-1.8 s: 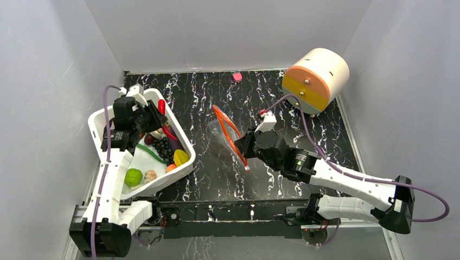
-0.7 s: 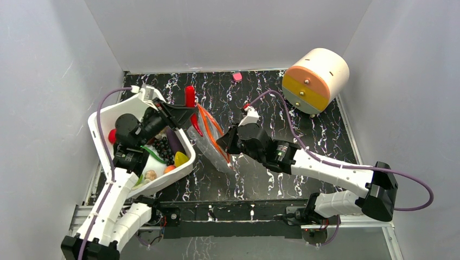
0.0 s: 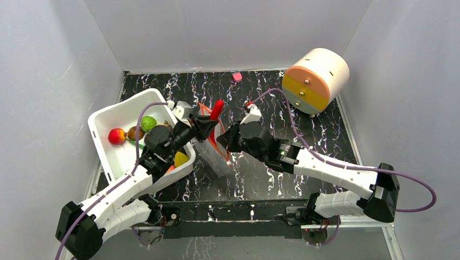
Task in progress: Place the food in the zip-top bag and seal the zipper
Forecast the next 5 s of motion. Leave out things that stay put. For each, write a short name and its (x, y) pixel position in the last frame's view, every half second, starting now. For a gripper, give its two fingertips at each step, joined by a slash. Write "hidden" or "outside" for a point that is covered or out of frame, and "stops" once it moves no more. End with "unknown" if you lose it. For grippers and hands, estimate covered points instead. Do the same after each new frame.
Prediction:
clear zip-top bag with orange zipper: (213, 144) (226, 150) (224, 135) (242, 131) (251, 136) stops
red chili pepper: (216, 121) (218, 130) (223, 141) (243, 148) (251, 153) stops
robot's left gripper: (216, 118)/(218, 120) (214, 121)/(220, 126) (206, 122)/(218, 128) (188, 123)/(207, 126) (161, 123)/(183, 119) (143, 125)/(161, 118) (138, 124)/(154, 117) (142, 126)/(157, 121) (145, 125)/(155, 122) (145, 125)/(152, 123) (142, 121)/(149, 118)
robot's right gripper: (218, 138)/(218, 138) (219, 134)/(219, 134) (226, 132)/(226, 132) (245, 130)/(245, 130) (254, 136)/(254, 136) stops

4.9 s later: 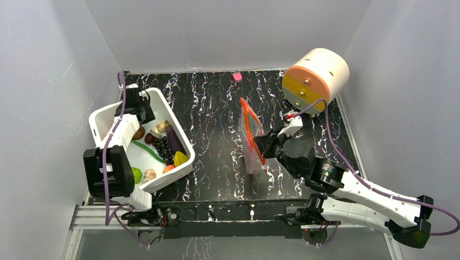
clear zip-top bag with orange zipper: (252, 137) (244, 138) (236, 139) (228, 139) (224, 140) (221, 142) (219, 145) (217, 147) (226, 137) (224, 139) (221, 139)
red chili pepper: (254, 154) (250, 155) (246, 156) (243, 157) (238, 156) (233, 157) (229, 161) (226, 163) (234, 151) (230, 153) (217, 149)
bumpy green round fruit: hidden hidden hidden (188, 119) (201, 124) (210, 131) (215, 142) (221, 153) (231, 153) (230, 157) (223, 156)
robot's left gripper: (142, 121)/(149, 118) (144, 121)/(152, 117) (153, 119)/(160, 117) (173, 121)/(179, 121) (193, 130)/(196, 130) (205, 134)/(208, 133) (203, 136)/(208, 135) (201, 136)/(209, 134) (197, 129)/(207, 128) (198, 127)/(207, 125) (209, 132)/(212, 130)
robot's right gripper: (255, 138)/(255, 138) (251, 140)/(251, 140) (245, 139)/(245, 139) (232, 134)/(232, 134) (221, 135)/(221, 135) (218, 133)/(218, 133) (209, 138)/(209, 138) (211, 137)/(211, 137) (225, 131)/(225, 131) (232, 131)/(232, 131) (224, 136)/(224, 136)

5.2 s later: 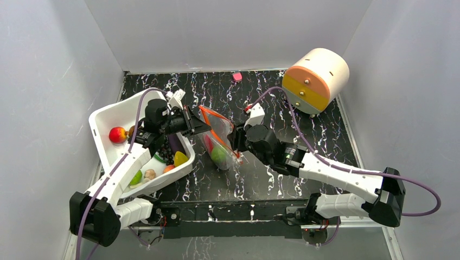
clear zip-top bag with orange zipper: (219, 139) (221, 141) (227, 141) (248, 131) (253, 137) (256, 138) (256, 135) (256, 134) (256, 134) (256, 134) (252, 135)
red chili pepper: (212, 148) (208, 150) (209, 152) (246, 145) (264, 147) (271, 147) (268, 147) (266, 147) (265, 147) stops
bumpy green round fruit: (220, 155) (218, 157) (221, 158) (248, 151) (261, 148) (266, 146) (264, 146) (263, 147) stops
robot's left gripper: (212, 128)/(212, 128) (214, 130)/(214, 130) (216, 130)/(216, 130) (210, 127)/(215, 128) (183, 129)/(196, 128) (156, 133)/(171, 129) (146, 128)/(153, 124) (149, 128)/(153, 126) (150, 132)/(153, 129) (155, 130)/(155, 130) (152, 125)/(152, 125)
robot's right gripper: (229, 135)/(235, 134) (233, 125)/(233, 125) (249, 119)/(249, 119) (259, 117)/(259, 117) (260, 127)/(260, 127) (252, 126)/(252, 126) (252, 124)/(252, 124) (254, 123)/(254, 123) (253, 124)/(253, 124) (253, 124)/(253, 124) (250, 128)/(250, 128)

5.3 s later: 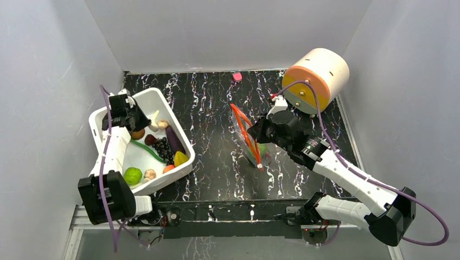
clear zip-top bag with orange zipper: (249, 137) (248, 139) (237, 132) (232, 132) (231, 136) (230, 141) (228, 144) (227, 148) (223, 149) (219, 145) (229, 141)
red chili pepper: (258, 149) (259, 151) (238, 143) (231, 142) (237, 150) (241, 155) (243, 158) (243, 161) (241, 165) (231, 161) (235, 160)
bumpy green round fruit: (258, 149) (256, 151) (241, 149) (235, 151) (237, 152) (238, 155) (238, 158) (237, 163) (233, 166) (226, 162) (230, 161)
white garlic bulb with stem: (153, 124) (174, 119) (195, 125) (212, 132) (216, 132) (215, 130) (219, 132) (223, 139) (224, 145) (220, 146) (227, 145)
robot's left gripper: (150, 122)/(150, 122) (156, 116)/(156, 116) (180, 119)/(180, 119) (197, 124)/(197, 124) (213, 130)/(213, 130) (211, 127)/(211, 127) (212, 126)/(212, 126) (220, 127)/(220, 127) (223, 139)/(223, 139) (224, 141)/(224, 141) (217, 137)/(224, 135)
robot's right gripper: (249, 130)/(249, 130) (245, 132)/(245, 132) (241, 128)/(241, 128) (236, 121)/(236, 121) (231, 124)/(231, 124) (229, 128)/(229, 128) (223, 130)/(223, 130) (220, 132)/(220, 132) (220, 131)/(220, 131) (217, 133)/(217, 133) (223, 131)/(223, 131)

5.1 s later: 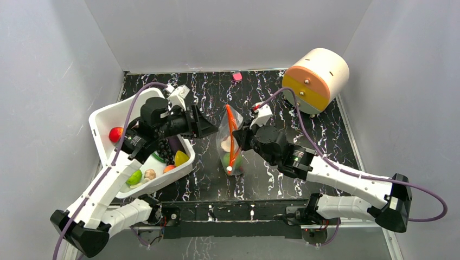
clear zip-top bag with orange zipper: (231, 140) (244, 139) (245, 139) (243, 139) (244, 140) (244, 141) (244, 141) (242, 144) (239, 146) (236, 146) (228, 144)
red chili pepper: (236, 160) (250, 157) (249, 156) (247, 157) (248, 157) (249, 159) (250, 159) (251, 161) (252, 162) (249, 163) (237, 161)
bumpy green round fruit: (231, 161) (247, 157) (247, 157) (244, 158) (246, 159) (247, 159) (248, 160) (247, 161) (246, 163) (243, 163) (233, 163)
white garlic bulb with stem: (228, 144) (240, 141) (241, 141) (241, 141) (242, 143) (241, 144) (241, 145) (239, 147) (236, 150) (233, 150) (225, 149)
dark red plum: hidden hidden hidden hidden (150, 139) (150, 139) (150, 137) hidden hidden (183, 114) (206, 117)
robot's left gripper: (209, 129)/(218, 129) (177, 131)/(192, 128) (159, 133)/(172, 128) (145, 141)/(157, 132) (146, 144)/(157, 136) (149, 144)/(158, 139) (149, 141)/(157, 136) (147, 133)/(155, 128) (159, 122)/(166, 119) (189, 115)/(195, 113) (211, 123)/(216, 123)
robot's right gripper: (234, 132)/(234, 132) (246, 129)/(246, 129) (249, 129)/(249, 129) (249, 130)/(249, 130) (249, 130)/(249, 130) (248, 131)/(248, 131) (247, 132)/(247, 132) (242, 135)/(242, 135) (236, 137)/(236, 137) (231, 136)/(231, 136) (230, 134)/(230, 134)

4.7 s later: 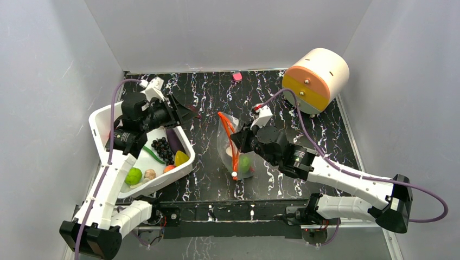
clear zip-top bag with orange zipper: (235, 146) (225, 144) (227, 147) (229, 153) (227, 153) (229, 151) (231, 148) (230, 145) (229, 143) (229, 145) (228, 148)
red chili pepper: (248, 162) (231, 161) (234, 166) (241, 171) (240, 172) (242, 169) (245, 165) (242, 163) (240, 162) stops
bumpy green round fruit: (242, 164) (228, 163) (231, 167) (235, 172) (234, 173) (235, 170) (237, 167) (236, 164) (235, 163) (235, 163) (231, 166)
white garlic bulb with stem: (231, 150) (222, 148) (224, 153) (229, 157) (228, 157) (228, 155) (229, 153) (226, 151) (224, 149) stops
dark red plum: (192, 113) (212, 120) (223, 126) hidden hidden hidden hidden hidden hidden (226, 132) (225, 133)
robot's left gripper: (190, 115)/(196, 113) (213, 124)/(218, 123) (226, 129)/(231, 128) (223, 137)/(230, 137) (224, 139)/(233, 138) (225, 139)/(232, 138) (225, 139)/(234, 136) (225, 139)/(232, 137) stops

